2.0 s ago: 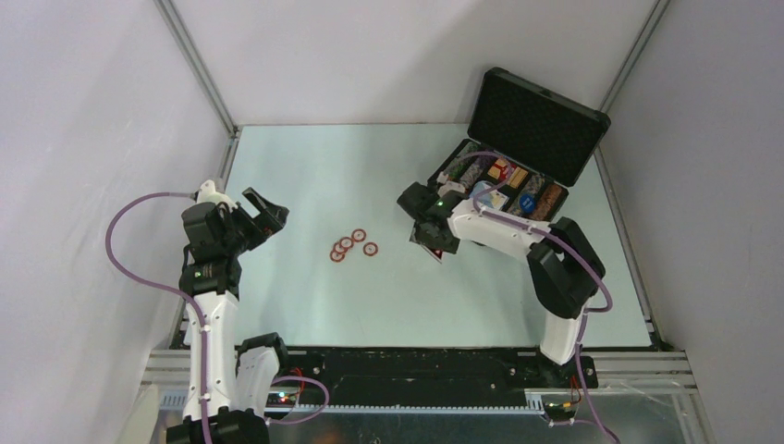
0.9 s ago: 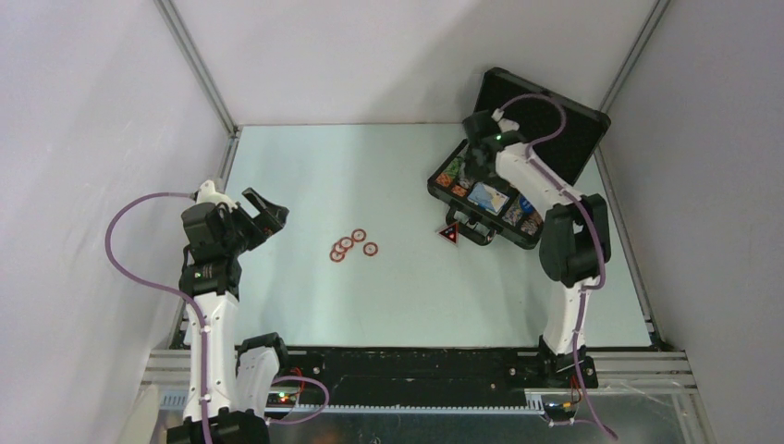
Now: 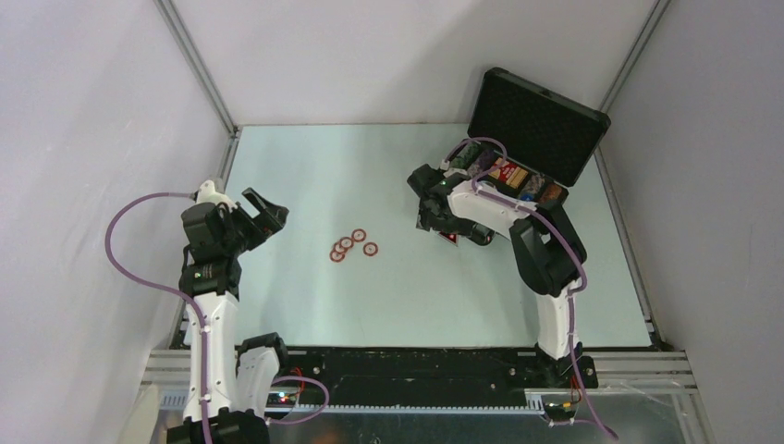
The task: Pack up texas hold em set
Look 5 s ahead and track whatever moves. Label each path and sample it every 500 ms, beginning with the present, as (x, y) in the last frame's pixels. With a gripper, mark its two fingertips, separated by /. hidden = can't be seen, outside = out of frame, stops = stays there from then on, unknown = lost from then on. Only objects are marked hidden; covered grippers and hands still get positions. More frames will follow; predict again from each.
red and black triangular button: (450, 233) (450, 233) (451, 234) (453, 233) (468, 215) (499, 180) (507, 171) stops
robot's right gripper: (432, 229)/(462, 233) (435, 231)/(464, 235) (439, 231)/(461, 234) (442, 230)/(462, 233) (453, 207)/(474, 213) (494, 161)/(514, 170) (500, 161)/(519, 169) (500, 163)/(520, 172) (496, 157)/(522, 169) (515, 157)/(543, 171) (513, 197)/(537, 206)

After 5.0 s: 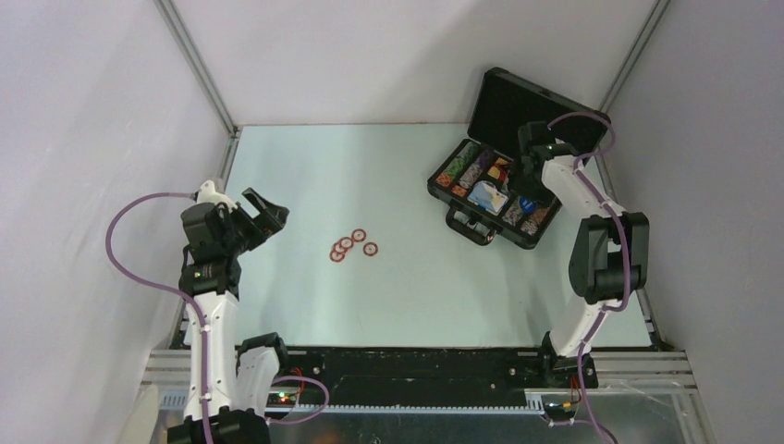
blue round button: (527, 204) (527, 204) (527, 204) (528, 205) hidden hidden hidden hidden hidden hidden (512, 166)
yellow round button: hidden hidden hidden hidden (529, 205) hidden (513, 155) (510, 154) (509, 157) (504, 158) (499, 159)
robot's right gripper: (513, 197)/(536, 206) (518, 200)/(534, 205) (520, 201)/(534, 204) (526, 201)/(533, 203) (535, 201)/(537, 201) (535, 176)/(537, 177) (510, 157)/(511, 158) (508, 155)/(509, 156) (510, 159)/(511, 160) (509, 164)/(510, 166) (512, 162)/(518, 170)

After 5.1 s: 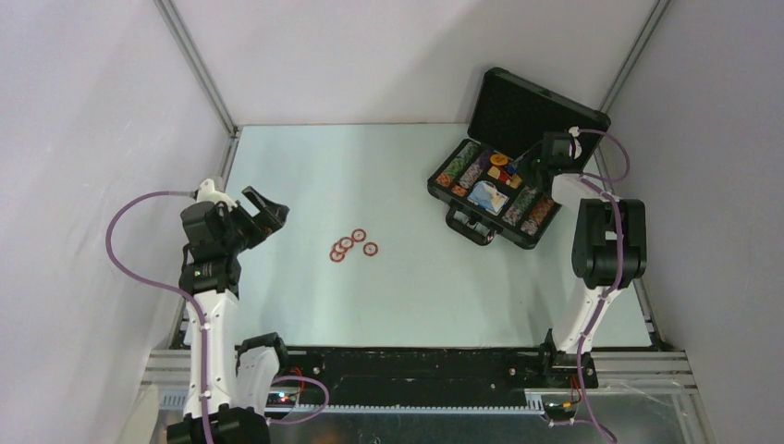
robot's right gripper: (512, 163)/(519, 171) (516, 166)/(523, 176) (526, 153)/(538, 167) (516, 162)/(535, 177) (475, 182)/(496, 190) (465, 200)/(485, 206) (457, 217)/(478, 225) (463, 220)/(482, 231) stops

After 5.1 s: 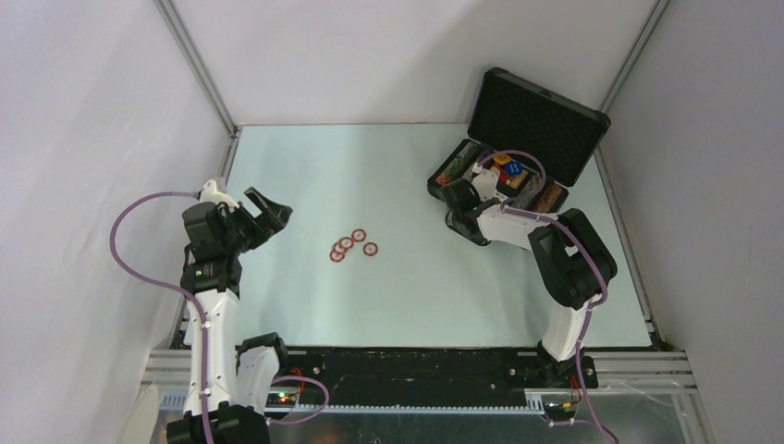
black poker case: (517, 161) (496, 169) (471, 178) (451, 192) (448, 197) stops
red and black triangular button: (506, 170) (484, 180) (460, 191) (441, 203) (440, 206) hidden hidden hidden hidden hidden hidden
blue round button: (513, 168) (492, 177) (468, 187) (449, 197) (448, 200) (447, 201) (447, 201) (447, 201) hidden hidden hidden
yellow round button: (501, 158) (480, 167) (455, 178) (434, 189) (432, 193) (431, 195) (431, 195) (431, 195) hidden hidden hidden
robot's right gripper: (459, 223)/(478, 229) (446, 234)/(466, 238) (431, 252)/(450, 256) (416, 274)/(437, 276) (441, 282)/(467, 286) (430, 269)/(458, 268) (346, 236)/(371, 229) (346, 241)/(370, 235) (356, 217)/(380, 216) (358, 213)/(383, 213) (360, 212)/(384, 213)

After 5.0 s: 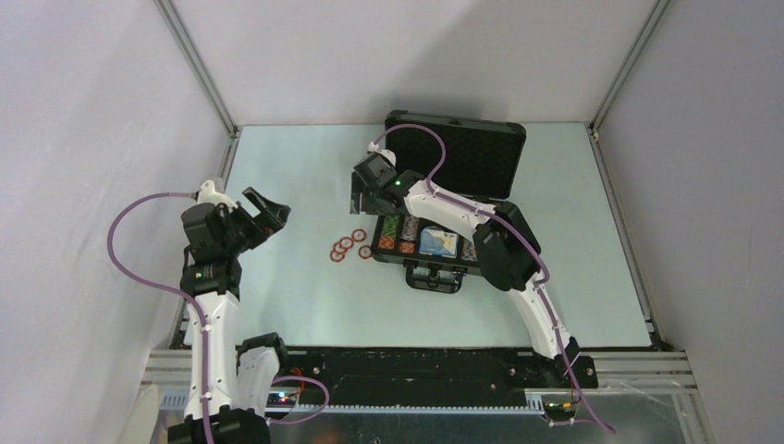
black poker case: (447, 199) (453, 200) (467, 201) stops
robot's left gripper: (262, 225)/(287, 208) (262, 225)/(287, 208) (262, 225)/(287, 208) (262, 225)/(287, 208) (262, 225)/(287, 208) (260, 228)/(286, 210) (258, 239)/(284, 218) (254, 243)/(282, 224) stops
robot's right gripper: (360, 212)/(384, 213) (371, 211)/(396, 213) (383, 211)/(408, 213) (391, 209)/(417, 209) (386, 203)/(416, 196) (356, 224)/(384, 211) (347, 221)/(372, 210) (355, 217)/(378, 212) (352, 225)/(374, 221) (352, 230)/(368, 227) (351, 234)/(364, 231)

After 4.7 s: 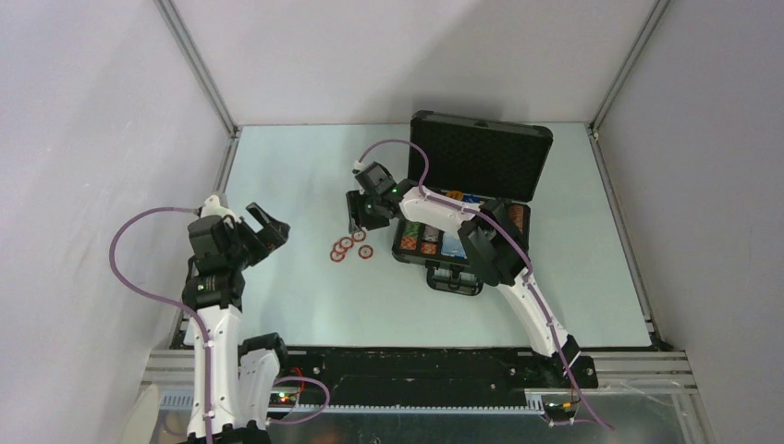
robot's right gripper: (351, 232)/(367, 229) (350, 235)/(363, 233) (345, 238)/(358, 235) (349, 231)/(365, 228) (335, 220)/(350, 216) (323, 233)/(336, 228) (325, 240)/(337, 234) stops

